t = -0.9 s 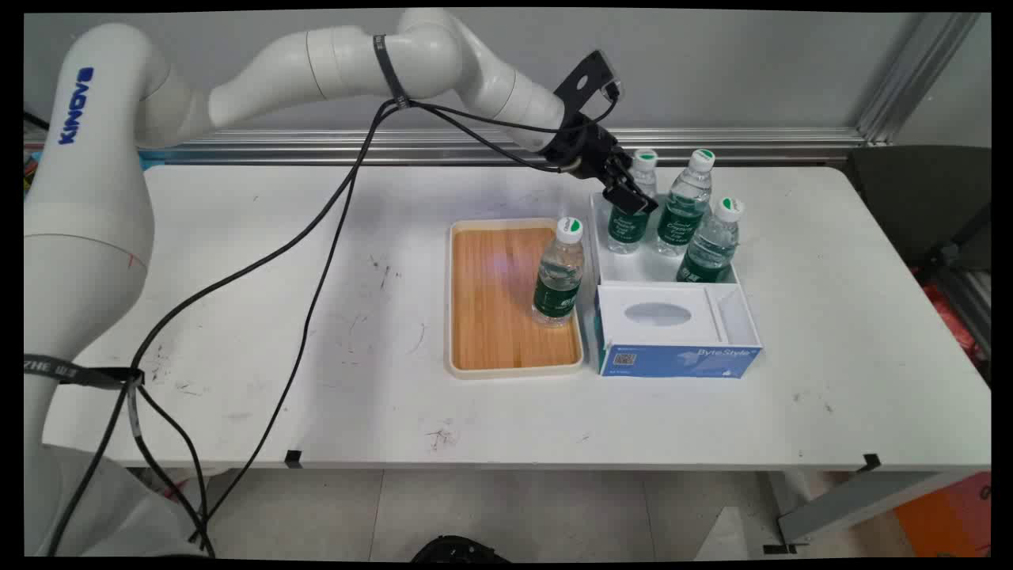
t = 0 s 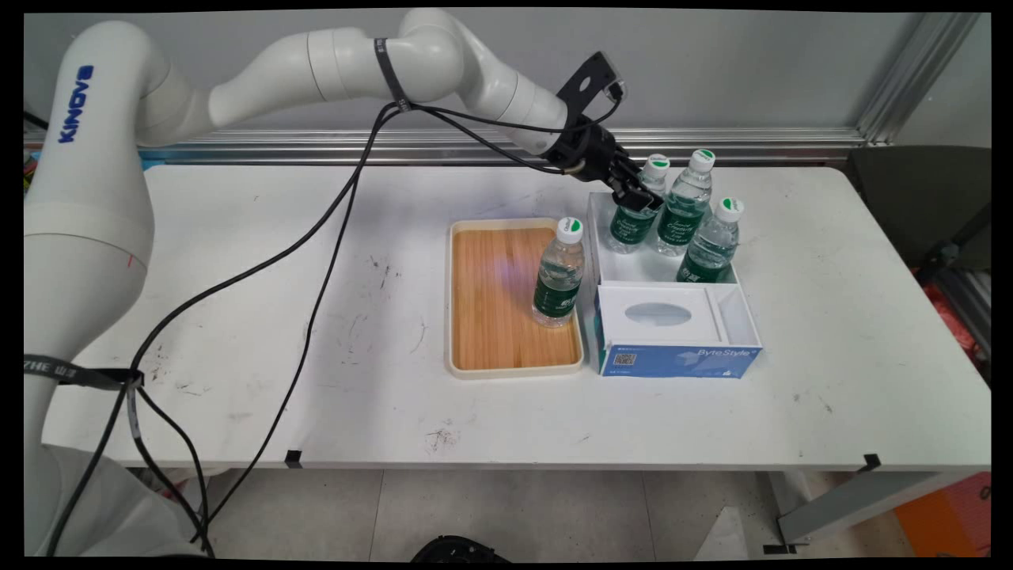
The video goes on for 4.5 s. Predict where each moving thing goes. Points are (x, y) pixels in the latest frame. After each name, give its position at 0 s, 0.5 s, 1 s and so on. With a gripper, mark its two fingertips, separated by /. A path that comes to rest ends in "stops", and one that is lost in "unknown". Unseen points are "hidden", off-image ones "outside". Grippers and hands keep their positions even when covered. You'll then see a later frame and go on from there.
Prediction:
water bottle with green label: (636, 209) (636, 185) (636, 162) (602, 157) (545, 166) (503, 195) (488, 239) (489, 267) (494, 282) (492, 287)
black robot gripper: (658, 203)/(654, 184) (658, 178)/(654, 158) (658, 153)/(654, 132) (623, 149)/(620, 128) (564, 159)/(564, 137) (519, 190)/(522, 168) (503, 232)/(506, 210) (503, 259)/(507, 236) (507, 276)/(510, 252) (507, 288)/(511, 251)

